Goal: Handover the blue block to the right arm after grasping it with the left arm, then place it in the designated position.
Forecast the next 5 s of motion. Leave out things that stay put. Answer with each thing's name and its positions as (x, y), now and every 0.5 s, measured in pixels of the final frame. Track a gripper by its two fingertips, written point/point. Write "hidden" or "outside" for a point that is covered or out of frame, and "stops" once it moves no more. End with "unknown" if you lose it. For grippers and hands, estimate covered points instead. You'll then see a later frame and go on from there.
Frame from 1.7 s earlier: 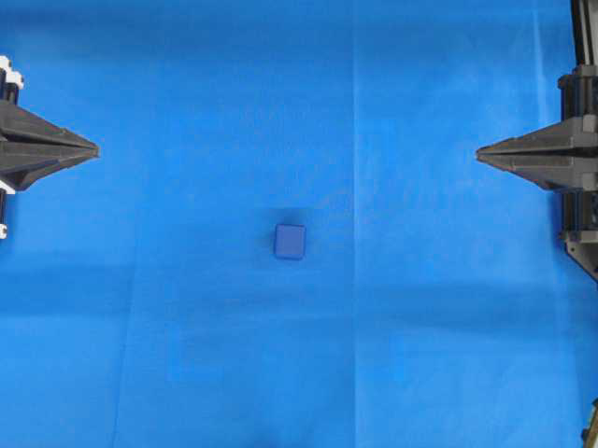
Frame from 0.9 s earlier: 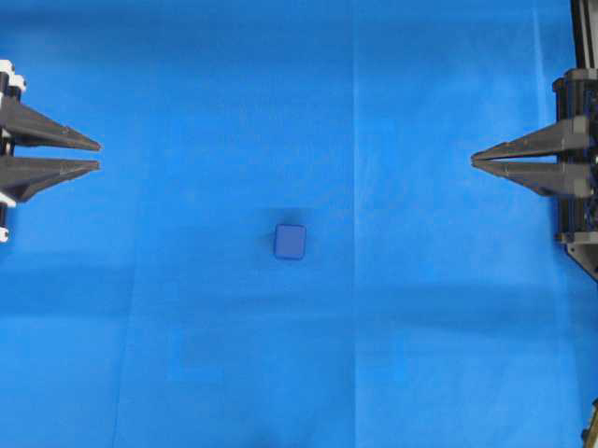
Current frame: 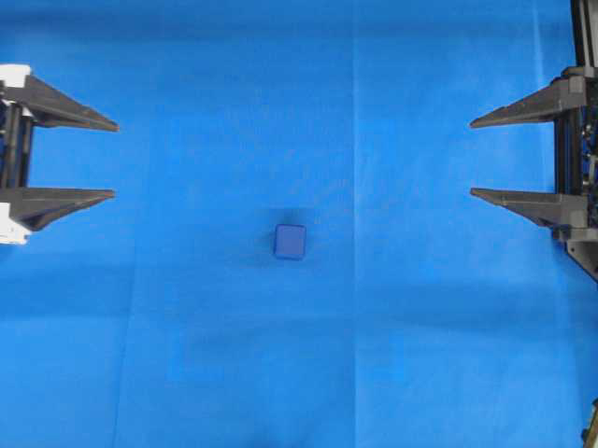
robot's left gripper: (118, 117)/(108, 201) (218, 126)/(213, 208) (328, 140)/(325, 222) (336, 155)/(334, 233) (317, 188)/(316, 258) (308, 194)/(306, 264) (308, 195)/(306, 264) (308, 194)/(306, 264) (307, 204)/(305, 272) (300, 222)/(299, 283) (299, 231)/(298, 289)
robot's right gripper: (481, 200)/(476, 114) (477, 195)/(473, 109) (476, 194)/(473, 108) (476, 192)/(473, 106) (475, 192)/(472, 106) (471, 192)/(468, 107) (469, 193)/(466, 108) (469, 193)/(466, 108) (469, 193)/(466, 108) (463, 195)/(461, 111) (462, 195)/(459, 111)

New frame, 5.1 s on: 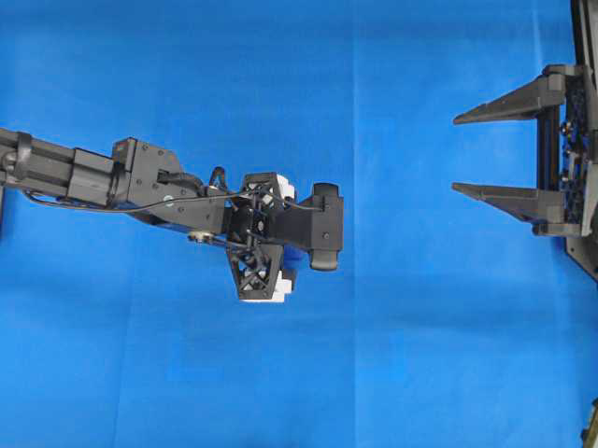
blue block: (290, 242) (289, 242) (279, 243) (270, 232) (261, 221) (256, 215) (256, 215) (250, 210) (240, 201) (230, 193) (217, 185)
robot's left gripper: (298, 232)/(297, 287) (294, 241)/(293, 273) (289, 239)/(287, 273) (283, 224)/(281, 262) (278, 211)/(275, 253) (276, 210)/(273, 252) (276, 210)/(273, 252) (276, 210)/(273, 252) (276, 206)/(273, 249) (260, 190)/(255, 235) (233, 167)/(228, 212)

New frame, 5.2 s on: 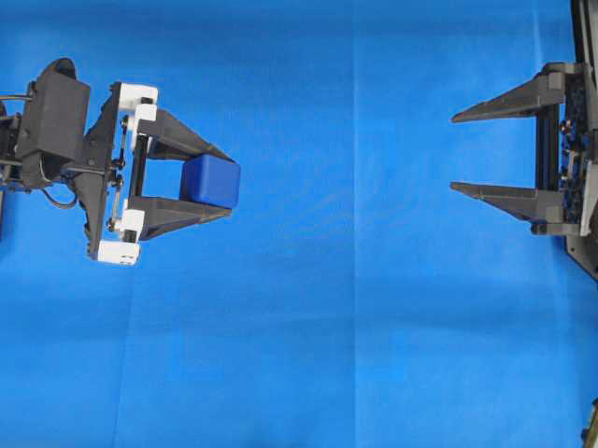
robot's right gripper: (459, 195)/(457, 110) (455, 212)/(456, 127) (451, 217)/(460, 168) (451, 218)/(460, 173) (451, 219)/(460, 174) (450, 219)/(460, 174) (404, 223)/(403, 178) (307, 225)/(289, 180) (228, 217)/(198, 172) (215, 204)/(193, 175) (214, 201)/(194, 174)

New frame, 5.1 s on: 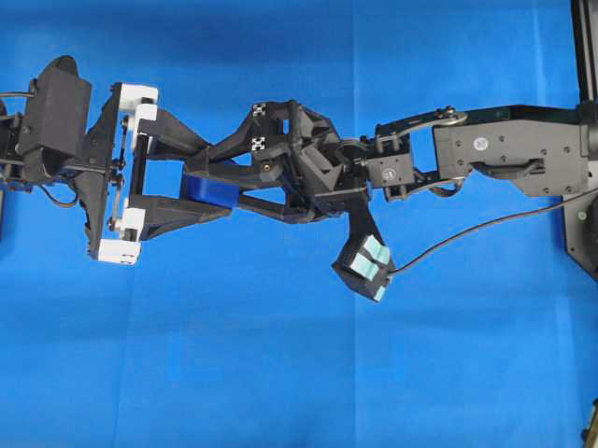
blue block: (210, 182) (212, 186) (234, 188) (331, 187) (338, 185) (345, 183) (351, 181) (353, 179) (355, 177) stops
robot's left gripper: (232, 165)/(228, 210) (234, 147)/(226, 229) stops
robot's right gripper: (214, 201)/(194, 174) (215, 200)/(195, 172) (236, 202)/(217, 175) (332, 202)/(320, 173) (349, 197)/(338, 168) (348, 205)/(339, 160) (350, 207)/(345, 158) stops

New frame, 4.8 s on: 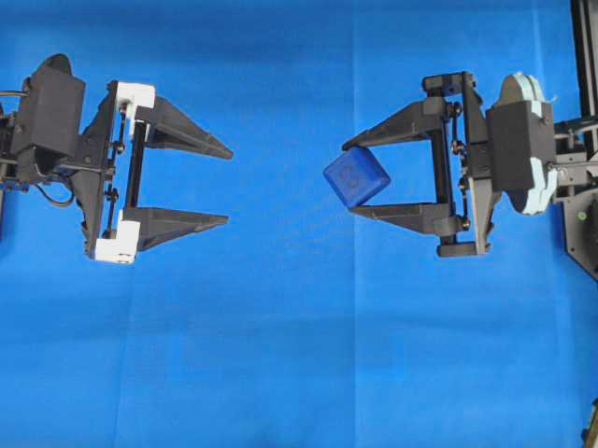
blue block: (356, 176) (362, 180) (376, 192) (378, 195) (345, 207) (314, 220) (284, 232) (278, 234) (283, 236) (292, 239) (301, 242)
robot's right gripper: (353, 206)/(349, 157) (358, 208)/(356, 162) (374, 221)/(376, 177) (374, 221)/(376, 177) (337, 235)/(339, 195) (294, 250)/(296, 215) (271, 261)/(273, 228) (271, 261)/(273, 227) (269, 272)/(275, 217) (269, 269)/(276, 218) (284, 244)/(293, 184)

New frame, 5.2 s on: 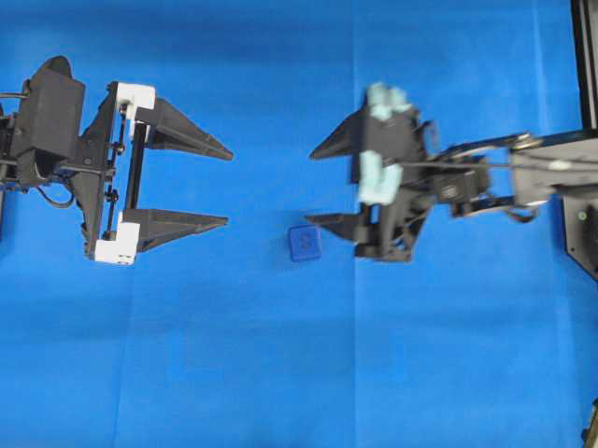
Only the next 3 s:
robot's right gripper: (300, 225)/(311, 161) (346, 202)/(355, 132) (349, 206)/(355, 136) (362, 212)/(359, 142) (357, 214)/(353, 146) stops

